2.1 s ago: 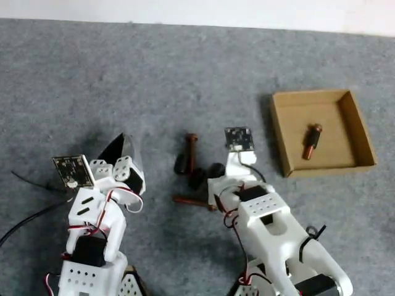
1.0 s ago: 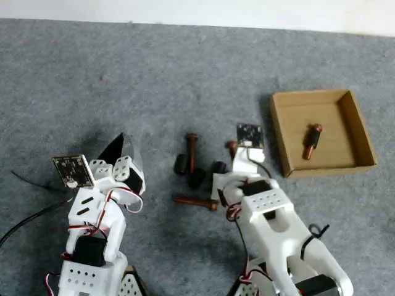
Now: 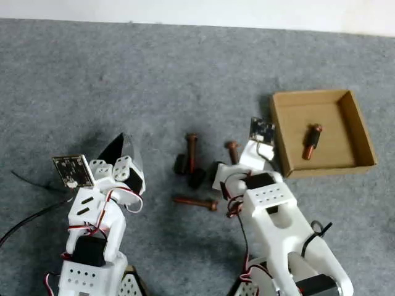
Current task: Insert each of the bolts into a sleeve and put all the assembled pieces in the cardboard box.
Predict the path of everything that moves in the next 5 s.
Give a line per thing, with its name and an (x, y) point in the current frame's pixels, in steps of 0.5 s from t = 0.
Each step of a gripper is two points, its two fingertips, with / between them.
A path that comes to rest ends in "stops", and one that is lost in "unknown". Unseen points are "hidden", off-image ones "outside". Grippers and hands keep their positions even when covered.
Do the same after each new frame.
black sleeve: hidden hidden hidden hidden hidden hidden (232, 166) (232, 164) (235, 157) (239, 148) (246, 142)
left gripper: (122, 133)/(128, 134) (122, 133)/(128, 134) (122, 133)/(128, 134) (122, 133)/(128, 134) (122, 133)/(128, 134) (122, 133)/(128, 134) (122, 133)/(128, 134) (122, 133)/(128, 134) (125, 135)/(130, 137) (129, 139)/(135, 141) (139, 149)/(144, 151)
right gripper: (230, 176)/(247, 184) (230, 177)/(247, 184) (230, 177)/(247, 184) (232, 178)/(248, 184) (234, 178)/(248, 184) (234, 175)/(247, 178) (229, 167)/(242, 167) (226, 161)/(240, 160) (229, 154)/(242, 153) (233, 145)/(246, 145) (239, 140)/(253, 139)

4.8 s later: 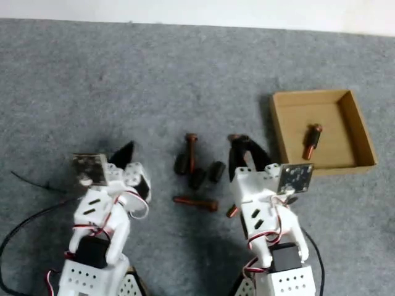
copper bolt: (192, 154) (192, 154) (192, 154) (192, 154) (192, 154) (192, 154) (192, 154) (192, 154) (188, 154) (186, 141) (177, 131)
black sleeve: (242, 143) (249, 141) (249, 141) (249, 141) (249, 141) (249, 141) (249, 141) (249, 141) (249, 141) (238, 145) (215, 158)
left gripper: (132, 141)/(138, 143) (148, 156)/(153, 158) (165, 151)/(172, 153) (181, 145)/(193, 147) (186, 144)/(199, 147) (185, 148)/(198, 150) (185, 148)/(197, 150) (186, 148)/(196, 149) (185, 145)/(193, 146) (183, 130)/(191, 132) (173, 123)/(181, 126)
right gripper: (235, 140)/(249, 139) (243, 139)/(257, 139) (243, 139)/(257, 139) (243, 139)/(257, 139) (243, 139)/(257, 139) (243, 139)/(257, 139) (243, 139)/(257, 139) (243, 139)/(257, 139) (243, 139)/(257, 139) (231, 144)/(244, 142) (208, 159)/(222, 154)

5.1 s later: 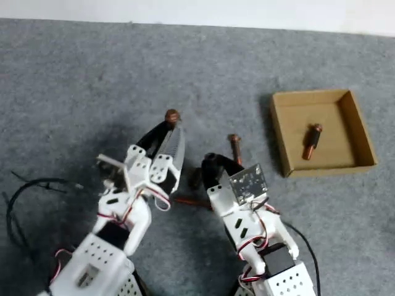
copper bolt: (175, 129) (184, 139) (187, 141) (185, 140) (184, 139) (182, 141) (180, 143) (181, 150) (187, 160) (194, 165) (221, 152)
black sleeve: (211, 161) (202, 164) (200, 162) (195, 161) (191, 161) (190, 162) (189, 163) (190, 165) (188, 162) (193, 162) (220, 148)
left gripper: (171, 121)/(180, 125) (180, 132)/(189, 135) (182, 134)/(192, 137) (180, 132)/(189, 135) (179, 131)/(188, 135) (177, 134)/(186, 137) (174, 136)/(184, 139) (176, 144)/(185, 146) (175, 147)/(197, 158) (155, 142)/(186, 151) (146, 137)/(176, 142)
right gripper: (204, 162)/(218, 157) (196, 165)/(208, 158) (194, 163)/(208, 155) (189, 164)/(202, 156) (185, 165)/(196, 157) (184, 166)/(195, 158) (184, 167)/(195, 159) (185, 168)/(198, 160) (184, 166)/(196, 158) (187, 162)/(200, 155) (213, 147)/(227, 141)

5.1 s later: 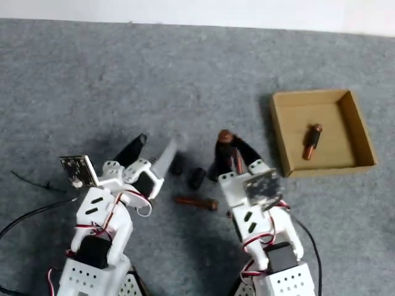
copper bolt: (227, 149) (289, 145) (297, 139) (302, 135) hidden hidden (303, 142) stops
black sleeve: (226, 145) (290, 141) (297, 136) (301, 133) hidden hidden (304, 136) stops
left gripper: (144, 136)/(175, 140) (135, 134)/(139, 138) stops
right gripper: (219, 144)/(234, 138) (283, 138)/(298, 141) (289, 134)/(304, 136) (297, 132)/(311, 136) (299, 134)/(314, 139) (296, 128)/(314, 132) (250, 147)/(267, 146) (222, 165)/(240, 162) (217, 169)/(234, 166) (214, 172)/(231, 169) (210, 174)/(228, 171)

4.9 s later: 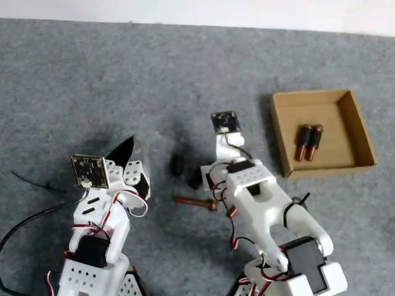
black sleeve: hidden hidden hidden hidden hidden hidden hidden (226, 165) (240, 159) (252, 142) (255, 137)
left gripper: (133, 136)/(138, 139) (133, 136)/(138, 139) (133, 136)/(138, 139) (133, 136)/(138, 139) (133, 136)/(138, 139) (133, 136)/(138, 139) (133, 136)/(138, 139) (133, 136)/(138, 139) (133, 136)/(138, 139) (133, 136)/(138, 139) (127, 143)/(133, 145)
right gripper: (211, 175)/(229, 172) (208, 171)/(226, 169) (208, 172)/(226, 170) (208, 172)/(225, 170) (208, 173)/(225, 171) (212, 173)/(226, 171) (215, 170)/(228, 167) (218, 166)/(232, 163) (233, 158)/(248, 157) (246, 141)/(260, 140) (249, 136)/(263, 135)

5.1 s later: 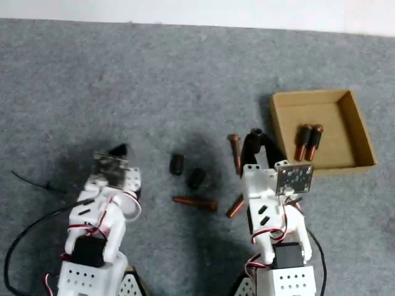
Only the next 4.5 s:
black sleeve: (255, 137) (261, 138) (267, 140) (267, 140) (281, 141) (295, 143) (310, 144) (315, 146) (320, 149) (320, 149)
left gripper: (126, 144)/(131, 146) (158, 171)/(161, 179) (191, 198)/(191, 211) (195, 195)/(194, 210) (197, 194)/(196, 209) (199, 192)/(198, 209) (201, 191)/(200, 208) (201, 192)/(200, 209) (201, 194)/(200, 209) (202, 199)/(200, 210)
right gripper: (249, 136)/(263, 135) (254, 137)/(268, 137) (260, 138)/(274, 138) (260, 138)/(274, 138) (274, 139)/(288, 141) (288, 141)/(303, 143) (302, 142)/(317, 146) (308, 143)/(322, 147) (313, 145)/(328, 149) (313, 145)/(328, 149)

